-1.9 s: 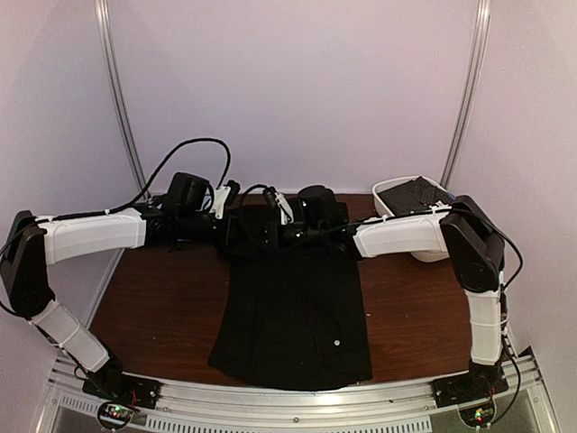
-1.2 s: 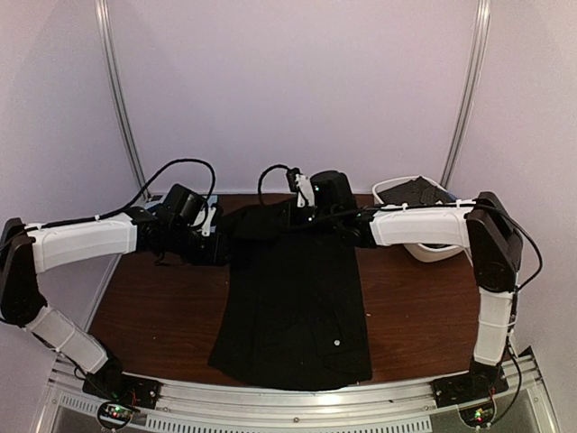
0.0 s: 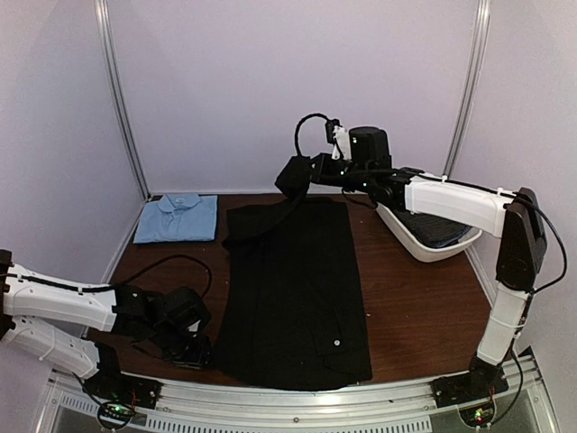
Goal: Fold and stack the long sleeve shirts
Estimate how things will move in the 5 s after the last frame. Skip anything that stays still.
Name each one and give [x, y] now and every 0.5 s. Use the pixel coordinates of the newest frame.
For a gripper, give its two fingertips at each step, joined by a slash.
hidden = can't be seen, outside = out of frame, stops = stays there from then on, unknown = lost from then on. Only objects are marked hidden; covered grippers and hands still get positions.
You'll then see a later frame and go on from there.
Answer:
black long sleeve shirt: [293, 294] [294, 292] [302, 290] [310, 288] [313, 289] [314, 289] [314, 289] [315, 290] stops
robot's left gripper: [203, 364]/[215, 365] [211, 358]/[212, 358] [234, 336]/[234, 336] [268, 345]/[268, 345] [281, 356]/[281, 356] [285, 360]/[285, 360] [286, 363]/[287, 364] [298, 343]/[309, 352] [288, 260]/[298, 260] [303, 250]/[311, 248] [312, 249]/[320, 247]
robot's right gripper: [307, 164]/[307, 164] [306, 147]/[306, 147] [325, 125]/[325, 125] [356, 120]/[356, 120] [367, 122]/[367, 122] [364, 110]/[364, 110] [365, 111]/[365, 111] [376, 139]/[376, 139] [373, 156]/[374, 156] [364, 165]/[365, 164] [347, 175]/[348, 175]

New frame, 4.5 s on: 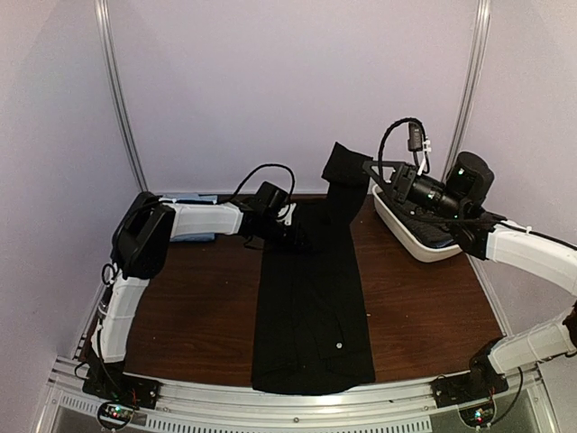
robot's left gripper: [304, 249]/[312, 247] [313, 249]/[320, 247] [302, 247]/[309, 244] [286, 244]/[293, 240] [259, 268]/[267, 265] [259, 263]/[267, 260] [263, 274]/[272, 271] [276, 301]/[286, 300] [279, 309]/[288, 308] [287, 312]/[289, 312] [276, 305]/[277, 305]
robot's right gripper: [363, 164]/[364, 164] [347, 176]/[347, 176] [350, 188]/[351, 188] [318, 221]/[318, 221] [305, 317]/[305, 317] [299, 294]/[299, 294] [296, 323]/[304, 316] [312, 310]/[325, 304] [316, 304]/[329, 298] stops

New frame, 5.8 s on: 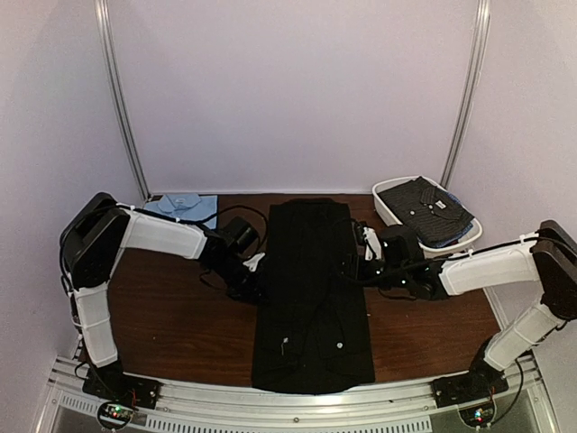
black long sleeve shirt: [312, 302] [312, 302] [312, 301] [312, 301] [312, 301] [312, 301] [313, 299] [314, 294] [314, 293] [312, 293] [306, 293]
robot's left gripper: [267, 304]/[270, 304] [259, 294]/[264, 294] [265, 281]/[270, 281] [281, 281]/[285, 281] [285, 300]/[291, 301] [276, 325]/[281, 326] [260, 336]/[265, 338] [269, 313]/[275, 314] [279, 236]/[286, 235] [294, 240]/[300, 238] [281, 242]/[287, 239]
robot's right gripper: [328, 269]/[343, 271] [299, 246]/[310, 248] [319, 231]/[326, 235] [321, 215]/[330, 219] [296, 234]/[305, 237] [300, 249]/[309, 252] [300, 243]/[308, 246] [298, 239]/[308, 241] [301, 226]/[314, 228] [321, 237]/[333, 240] [320, 240]/[332, 243]

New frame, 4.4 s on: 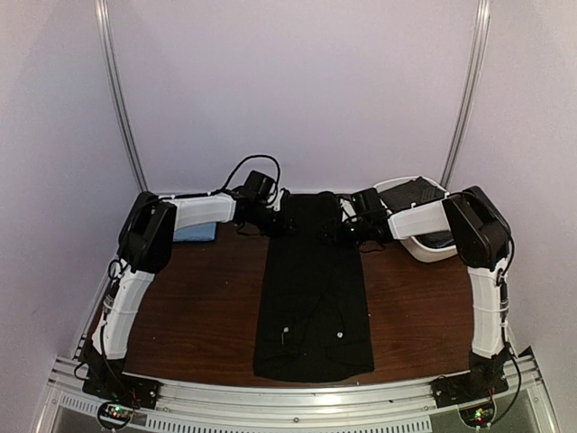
black long sleeve shirt: [314, 293] [307, 293] [299, 292] [286, 289] stops
robot's left gripper: [294, 233]/[300, 232] [288, 242]/[294, 239] [262, 240]/[268, 238] [254, 237]/[260, 234] [255, 234]/[261, 232] [255, 234]/[261, 232] [240, 238]/[246, 236] [237, 271]/[244, 270] [228, 292]/[235, 290] [224, 315]/[231, 314] [223, 323]/[233, 321]
robot's right gripper: [317, 235]/[329, 238] [322, 240]/[334, 243] [305, 244]/[318, 246] [304, 223]/[315, 225] [281, 224]/[287, 226] [286, 223]/[292, 226] [285, 211]/[293, 215] [296, 238]/[303, 241] [302, 236]/[311, 242] [323, 296]/[335, 298] [334, 318]/[345, 322]

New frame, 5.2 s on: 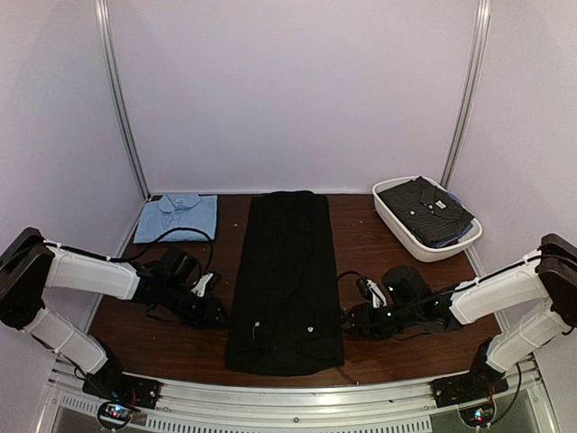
black long sleeve shirt: [286, 289] [286, 289] [286, 289] [286, 291] [286, 291] [285, 283] [284, 269] [285, 251] [286, 246] stops
robot's left gripper: [222, 326]/[232, 324] [229, 325]/[238, 323] [236, 330]/[240, 329] [238, 333]/[240, 333] [238, 334]/[239, 333] [245, 316]/[246, 315] [245, 302]/[246, 302] [247, 258]/[247, 257] [247, 266]/[249, 263] [233, 257]/[246, 242] [227, 282]/[236, 276]
robot's right gripper: [335, 329]/[347, 332] [331, 330]/[342, 334] [331, 332]/[338, 335] [333, 335]/[335, 336] [332, 332]/[332, 332] [323, 299]/[323, 299] [320, 285]/[320, 285] [320, 243]/[320, 243] [322, 253]/[324, 254] [326, 235]/[337, 243] [323, 263]/[330, 264]

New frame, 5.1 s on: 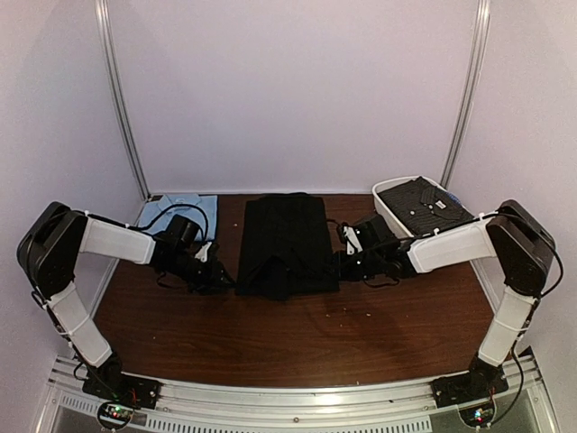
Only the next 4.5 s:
black long sleeve shirt: [286, 246] [286, 246] [286, 247] [286, 252] [288, 280] stops
robot's left gripper: [227, 290]/[235, 285] [232, 294]/[239, 290] [236, 295]/[242, 293] [241, 296]/[242, 296] [236, 335]/[237, 335] [214, 340]/[223, 339] [219, 327]/[230, 325] [229, 329]/[241, 328] [248, 311]/[249, 311] [248, 288]/[249, 287]
robot's right gripper: [325, 270]/[331, 270] [331, 282]/[339, 282] [328, 286]/[339, 286] [333, 290]/[333, 290] [342, 326]/[342, 326] [351, 327]/[362, 326] [323, 316]/[337, 313] [313, 324]/[329, 320] [314, 312]/[315, 312] [321, 276]/[323, 276]

